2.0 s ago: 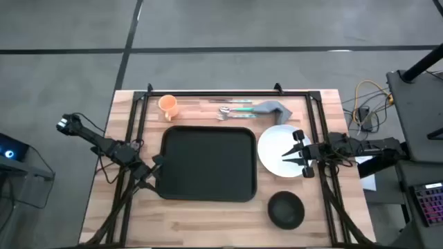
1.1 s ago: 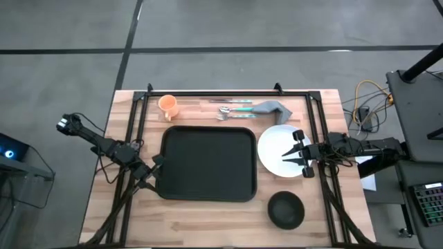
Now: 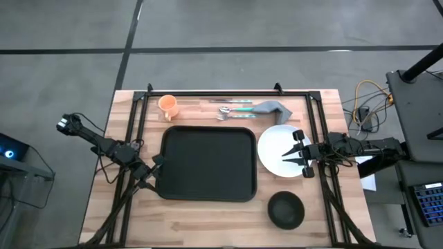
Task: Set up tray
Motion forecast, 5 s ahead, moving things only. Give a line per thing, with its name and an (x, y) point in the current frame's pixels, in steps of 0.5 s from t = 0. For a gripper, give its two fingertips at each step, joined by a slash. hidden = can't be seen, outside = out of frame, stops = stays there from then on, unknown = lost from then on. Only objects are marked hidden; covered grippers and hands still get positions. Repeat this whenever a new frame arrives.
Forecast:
robot's left gripper: (165, 188)/(162, 192) (165, 188)/(162, 192) (165, 188)/(162, 192) (165, 188)/(162, 192) (165, 188)/(162, 192) (165, 188)/(162, 192) (165, 188)/(162, 192) (165, 188)/(162, 192) (170, 181)/(167, 186) (174, 158)/(173, 163) (172, 139)/(174, 144)

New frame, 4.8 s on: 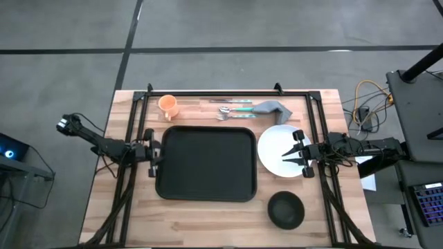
robot's left gripper: (173, 146)/(174, 152) (170, 126)/(173, 131) (169, 119)/(171, 124) (167, 113)/(170, 117) (169, 110)/(172, 113) (168, 103)/(172, 106) (172, 98)/(178, 105) (167, 97)/(174, 104) (165, 103)/(171, 109) (168, 107)/(173, 113) (172, 111)/(172, 111)

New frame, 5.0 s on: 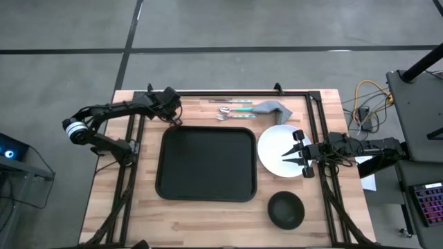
robot's left gripper: (172, 111)/(172, 111) (179, 119)/(179, 119) (181, 128)/(181, 128) (178, 143)/(178, 143) (176, 143)/(176, 144) (176, 143)/(176, 144) (178, 142)/(177, 143) (177, 141)/(177, 142) (177, 138)/(177, 139) (183, 133)/(183, 134) (192, 154)/(191, 155)

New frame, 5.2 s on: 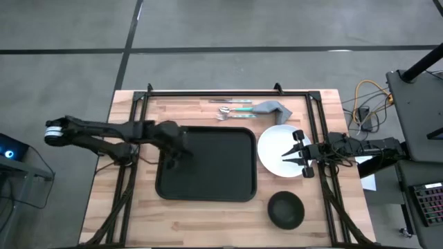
robot's left gripper: (193, 153)/(193, 154) (179, 151)/(178, 152) (172, 155)/(171, 157) (168, 156)/(168, 158) (172, 158)/(172, 159) stops
robot's right gripper: (282, 160)/(281, 157) (282, 160)/(281, 157) (282, 160)/(281, 157) (282, 160)/(281, 157) (282, 160)/(281, 157) (282, 160)/(281, 157) (282, 160)/(281, 157) (284, 158)/(283, 155) (296, 150)/(296, 146) (298, 149)/(298, 145) (285, 145)/(285, 140)

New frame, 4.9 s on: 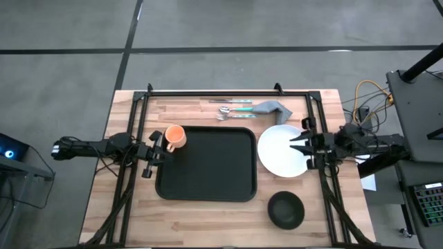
robot's right gripper: (288, 145)/(288, 141) (284, 150)/(284, 147) (292, 171)/(291, 168) (292, 171)/(291, 168) (301, 178)/(301, 175) (297, 176)/(297, 172) (295, 177)/(296, 173) (296, 178)/(298, 170) (297, 180)/(298, 172) (297, 177)/(298, 172) (296, 176)/(296, 176)

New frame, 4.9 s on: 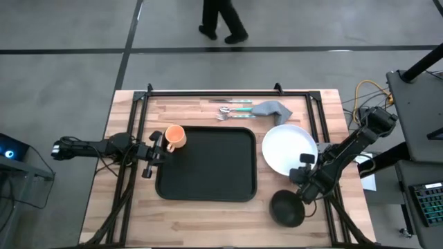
white plate: (290, 151) (288, 150) (283, 150) (261, 150) (233, 154) (206, 167) (200, 167) (194, 167) (188, 167) stops
robot's right gripper: (297, 176)/(297, 175) (297, 176)/(297, 175) (290, 174)/(290, 174) (276, 172)/(276, 172) (246, 177)/(246, 177) (229, 181)/(229, 181) (214, 182)/(214, 182) (212, 178)/(212, 178) (212, 179)/(212, 179) (212, 180)/(210, 178) (217, 180)/(213, 178)

